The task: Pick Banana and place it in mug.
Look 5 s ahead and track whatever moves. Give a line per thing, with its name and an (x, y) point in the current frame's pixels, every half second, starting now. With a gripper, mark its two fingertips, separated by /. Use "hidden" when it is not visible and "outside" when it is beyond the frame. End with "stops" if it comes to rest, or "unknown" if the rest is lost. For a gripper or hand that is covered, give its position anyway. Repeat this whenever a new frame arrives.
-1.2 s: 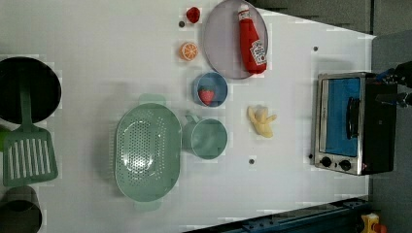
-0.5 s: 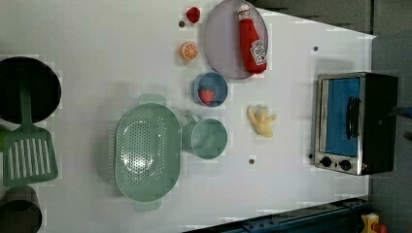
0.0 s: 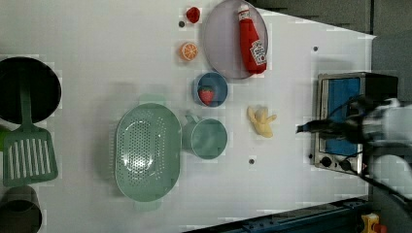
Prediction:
peeled yellow toy banana: (261, 121) (261, 121) (262, 121) (272, 125) (282, 129) (299, 131) (300, 130) (252, 142) (230, 133) (216, 131) (202, 138)
black robot gripper: (297, 127)/(296, 132) (276, 126)/(277, 130) (256, 125)/(260, 128) (267, 129)/(270, 132) (277, 133)/(281, 136) (293, 135)/(297, 139) (292, 134)/(298, 140) (244, 145)/(248, 148) (222, 134)/(226, 136) (214, 127)/(218, 129) (227, 121)/(229, 124)

